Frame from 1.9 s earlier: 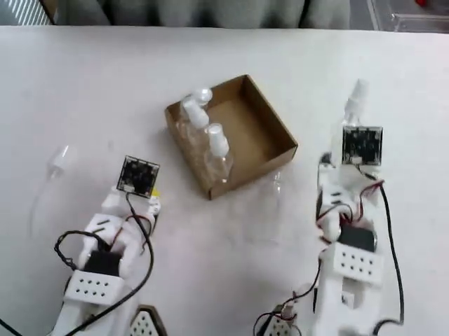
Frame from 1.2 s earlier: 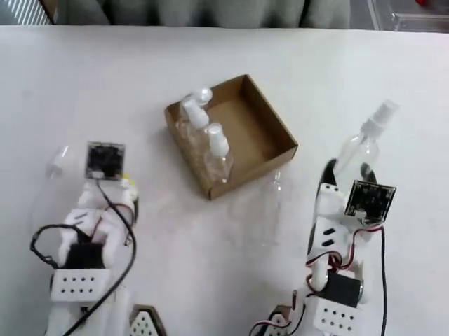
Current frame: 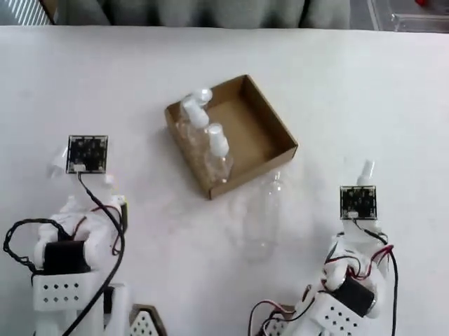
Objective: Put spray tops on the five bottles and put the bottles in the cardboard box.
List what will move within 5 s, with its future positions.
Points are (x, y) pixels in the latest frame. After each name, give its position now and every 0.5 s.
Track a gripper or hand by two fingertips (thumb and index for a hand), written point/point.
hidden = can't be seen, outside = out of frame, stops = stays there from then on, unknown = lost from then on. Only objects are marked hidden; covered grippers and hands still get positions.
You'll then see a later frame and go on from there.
clear plastic bottle: (358, 219) (356, 227) (351, 231) (354, 229) (357, 227) (360, 225) (359, 225) (357, 225) (356, 225) (356, 225) (362, 221)
white spray top with tube: (365, 182) (356, 195) (335, 204) (336, 204) (338, 203) (339, 203) (337, 203) (336, 203) (335, 203) (335, 203) (339, 198)
left gripper: (111, 195)/(119, 196) (114, 195)/(122, 196) (114, 196)/(122, 197) (116, 199)/(124, 200) (118, 202)/(126, 203) (120, 205)/(128, 206) (122, 207)/(130, 208) stops
right gripper: (340, 229)/(370, 234) (337, 238)/(367, 243) (333, 244)/(363, 242) (336, 240)/(367, 236) (339, 236)/(371, 231) (341, 232)/(374, 227) (341, 231)/(373, 225) (341, 231)/(372, 224) (340, 232)/(370, 224) (340, 234)/(370, 225) (342, 228)/(376, 220)

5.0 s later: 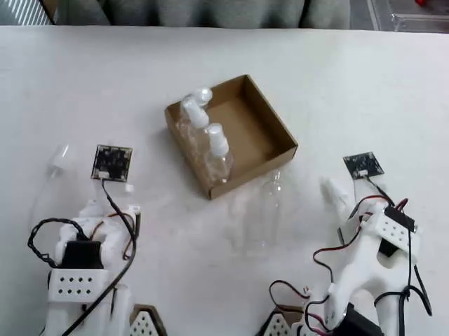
clear plastic bottle: (362, 221) hidden hidden hidden hidden hidden hidden hidden hidden hidden (377, 160)
white spray top with tube: (339, 198) (342, 194) (346, 189) (354, 184) stops
white spray top with tube: (56, 168) (56, 168) (56, 168) (56, 168) hidden hidden hidden hidden hidden hidden (118, 123)
left gripper: (123, 209)/(132, 211) (121, 202)/(130, 203) (119, 195)/(128, 196) (117, 187)/(125, 189) (93, 164)/(106, 164) (63, 149)/(83, 149) (53, 151)/(77, 150) (54, 155)/(78, 153) (62, 154)/(80, 153) (88, 148)/(100, 149) (112, 130)/(125, 131)
right gripper: (342, 228)/(376, 220) (370, 231)/(403, 224) (397, 234)/(430, 229) (416, 239)/(446, 234) (419, 242)/(448, 236) (403, 238)/(434, 229) (390, 235)/(422, 224) (386, 234)/(417, 222) (383, 231)/(413, 219) (379, 213)/(411, 206) (367, 173)/(399, 175)

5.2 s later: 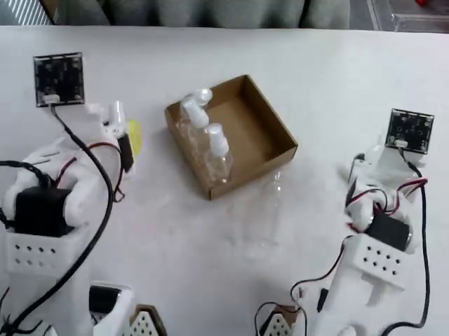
clear plastic bottle: (377, 160) (320, 119) (265, 119) (233, 151) (213, 171) (213, 173) (213, 171) (213, 173) (213, 174) (213, 174) (229, 166)
white spray top with tube: (118, 123) (101, 49) (111, 16) (168, 17) (197, 25) (183, 43) (186, 69) (188, 119) (200, 141) (211, 147) (233, 140)
left gripper: (119, 120)/(133, 120) (97, 43)/(119, 38) (103, 7)/(129, 1) (158, 3)/(189, 0) (184, 9)/(220, 10) (168, 33)/(206, 36) (171, 57)/(207, 60) (175, 106)/(205, 111) (188, 134)/(219, 139) (192, 135)/(230, 151) (167, 140)/(209, 157)
right gripper: (361, 154)/(392, 160) (301, 110)/(336, 108) (242, 116)/(281, 104) (210, 149)/(248, 132) (191, 170)/(229, 150) (191, 173)/(229, 153) (191, 171)/(229, 152) (190, 175)/(227, 153) (190, 176)/(227, 155) (191, 174)/(228, 154) (206, 161)/(246, 145)

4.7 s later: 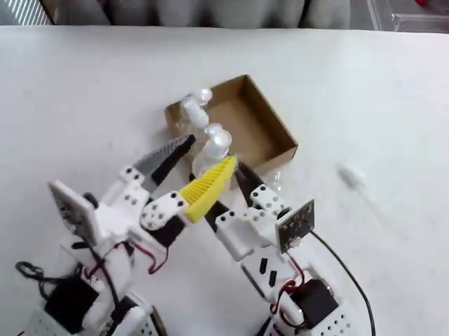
clear plastic bottle: (213, 174) (241, 162) (239, 146) (229, 145) (230, 157) (242, 153) (256, 136) (265, 119) (267, 100) (259, 83) (255, 81)
white spray top with tube: (215, 149) (246, 134) (243, 115) (230, 111) (233, 125) (249, 128) (265, 121) (276, 109) (277, 86) (268, 66) (263, 63)
left gripper: (194, 136)/(235, 156) (149, 144)/(192, 157) (183, 175)/(191, 179) (217, 190)/(223, 196) (223, 190)/(230, 197) (200, 186)/(207, 191) (162, 180)/(168, 184) (131, 178)/(136, 179) (110, 179)/(115, 180) (107, 177)/(112, 178) (107, 177)/(112, 178)
right gripper: (191, 174)/(229, 153) (217, 153)/(258, 140) (215, 137)/(256, 126) (204, 137)/(245, 125) (206, 150)/(245, 137) (219, 145)/(258, 136) (234, 128)/(274, 123) (245, 111)/(285, 109) (249, 96)/(288, 92) (243, 78)/(277, 76) (239, 76)/(272, 73)

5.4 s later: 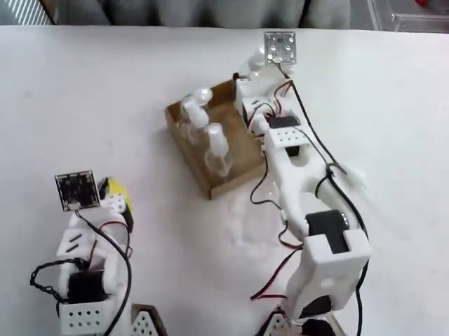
clear plastic bottle: (252, 78) (247, 81) (243, 82) (241, 83) (241, 84) (241, 84) (243, 86) (243, 87) (244, 85) (241, 89) (241, 89)
white spray top with tube: (258, 60) (251, 62) (246, 64) (243, 64) hidden hidden (249, 64) (249, 64) (251, 63) (245, 66) (245, 66)
right gripper: (236, 74)/(269, 71) (231, 76)/(264, 72) (227, 78)/(260, 74) (225, 79)/(258, 74) (226, 83)/(257, 75) (226, 83)/(257, 75) (228, 87)/(259, 78) (228, 89)/(259, 80) (229, 85)/(260, 76) (224, 93)/(255, 83) (224, 93)/(255, 83)
human hand: outside outside (271, 335)/(269, 323) (269, 335)/(265, 317) (267, 335)/(260, 309) (269, 335)/(264, 307) (262, 335)/(257, 318) (263, 335)/(258, 318) (257, 335)/(253, 321) (246, 335)/(241, 324) (248, 335)/(243, 324)

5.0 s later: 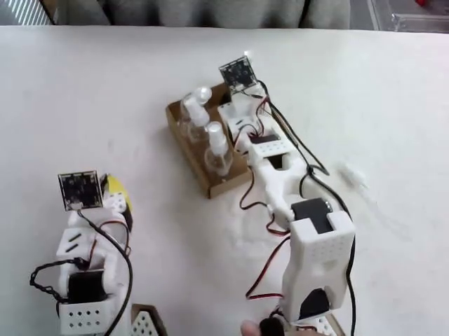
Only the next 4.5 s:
right gripper: (224, 93)/(255, 83) (224, 93)/(255, 83) (224, 93)/(256, 81) (221, 89)/(255, 76) (220, 87)/(254, 73) (220, 86)/(254, 71) (220, 83)/(255, 68) (220, 79)/(255, 65) (221, 74)/(256, 61) (222, 70)/(257, 58)

